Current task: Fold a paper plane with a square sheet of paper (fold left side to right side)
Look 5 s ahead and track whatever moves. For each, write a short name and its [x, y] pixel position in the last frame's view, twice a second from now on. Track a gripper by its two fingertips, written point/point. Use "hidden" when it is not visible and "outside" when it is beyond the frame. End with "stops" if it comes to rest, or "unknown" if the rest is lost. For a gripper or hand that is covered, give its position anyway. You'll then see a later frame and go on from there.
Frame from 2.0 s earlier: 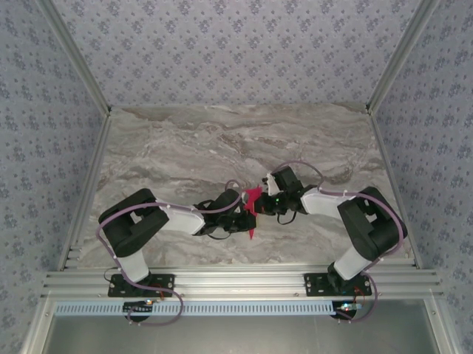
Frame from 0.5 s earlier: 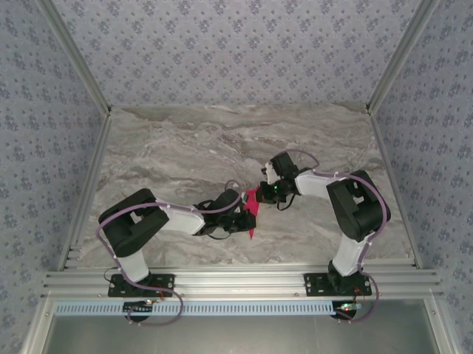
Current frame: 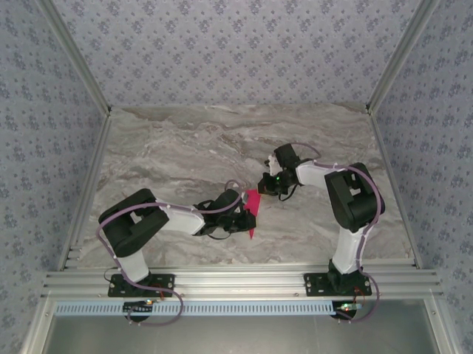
robot's left gripper: [254, 225]/[255, 225] [254, 224]/[255, 224] [254, 224]/[255, 224] [254, 224]/[256, 224] [258, 219]/[261, 219] [258, 228]/[261, 228] [254, 233]/[257, 232] [252, 236]/[255, 235] [253, 238]/[256, 238] [252, 241]/[255, 241] [257, 225]/[260, 225]
robot's right gripper: [259, 192]/[259, 192] [260, 186]/[260, 186] [265, 177]/[266, 177] [253, 201]/[254, 202] stops

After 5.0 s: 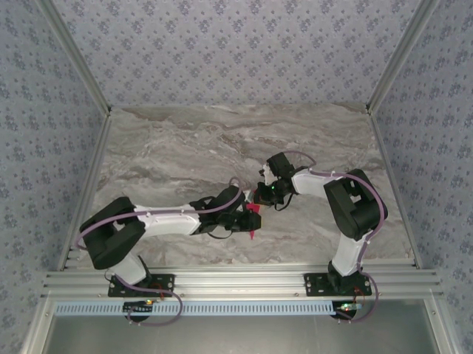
robot's left gripper: [257, 225]/[260, 225] [256, 231]/[259, 231] [256, 238]/[259, 237] [250, 246]/[253, 246] [224, 217]/[231, 216] [215, 212]/[223, 211] [210, 211]/[218, 210] [205, 210]/[213, 208] [202, 209]/[217, 208] [199, 210]/[214, 208] [198, 210]/[213, 208]
robot's right gripper: [254, 203]/[255, 203] [254, 203]/[255, 203] [254, 203]/[255, 203] [253, 202]/[255, 203] [255, 185]/[267, 185] [260, 212]/[265, 212] [247, 201]/[248, 201] [266, 214]/[272, 215] [257, 215]/[270, 213] [250, 223]/[262, 220] [250, 223]/[260, 221]

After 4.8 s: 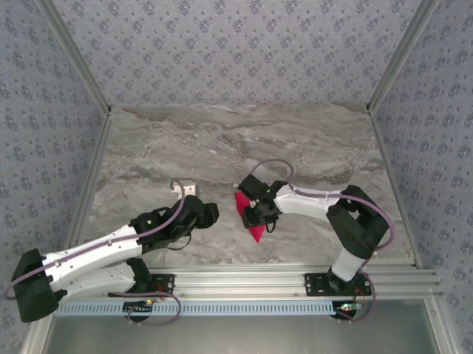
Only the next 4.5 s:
red folded paper plane: [253, 210] [254, 206] [258, 163] [256, 159] stops
robot's left gripper: [198, 210]/[213, 208] [197, 210]/[212, 208] [190, 207]/[215, 206] [191, 207]/[216, 208] [191, 208]/[215, 209] [185, 206]/[211, 206] [164, 197]/[188, 189] [125, 190]/[152, 180] [121, 194]/[148, 187] [134, 182]/[160, 180]
robot's right gripper: [249, 223]/[260, 221] [256, 221]/[257, 220] [259, 173]/[259, 173] [257, 168]/[258, 168] [254, 170]/[258, 169] [254, 170]/[260, 169] [257, 168]/[270, 166] [305, 176]/[331, 178] [313, 180]/[339, 183] [308, 171]/[333, 169]

